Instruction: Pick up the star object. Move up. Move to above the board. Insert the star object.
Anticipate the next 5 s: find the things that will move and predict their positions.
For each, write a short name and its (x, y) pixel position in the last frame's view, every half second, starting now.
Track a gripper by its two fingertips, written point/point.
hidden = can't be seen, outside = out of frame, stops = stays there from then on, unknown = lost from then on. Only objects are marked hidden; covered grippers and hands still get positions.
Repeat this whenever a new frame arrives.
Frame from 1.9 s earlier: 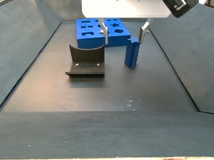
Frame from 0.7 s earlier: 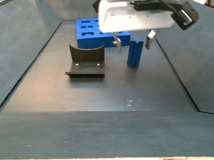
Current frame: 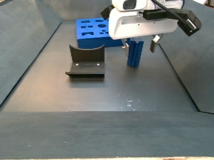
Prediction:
blue star-shaped peg: (135, 52) (141, 52) (140, 50) (141, 50) (140, 45) (136, 27) (131, 9) (129, 0) hidden hidden hidden
gripper: (128, 55)/(150, 52) (135, 53)/(145, 51) (134, 51)/(144, 50) (135, 50)/(145, 49) (135, 47)/(145, 46) (129, 25)/(139, 26) (125, 5)/(135, 6) outside outside outside outside

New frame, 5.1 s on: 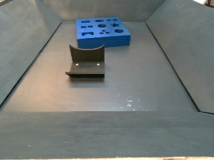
blue star-shaped peg: hidden hidden hidden (110, 0) (109, 1) (111, 7) (114, 10) (115, 12) (115, 14) (116, 16) (116, 19)
gripper: outside outside outside outside outside (107, 5)/(115, 6) (110, 9)/(118, 9) (111, 11)/(119, 11) (111, 14)/(119, 14) (111, 14)/(119, 14) (111, 18)/(119, 19)

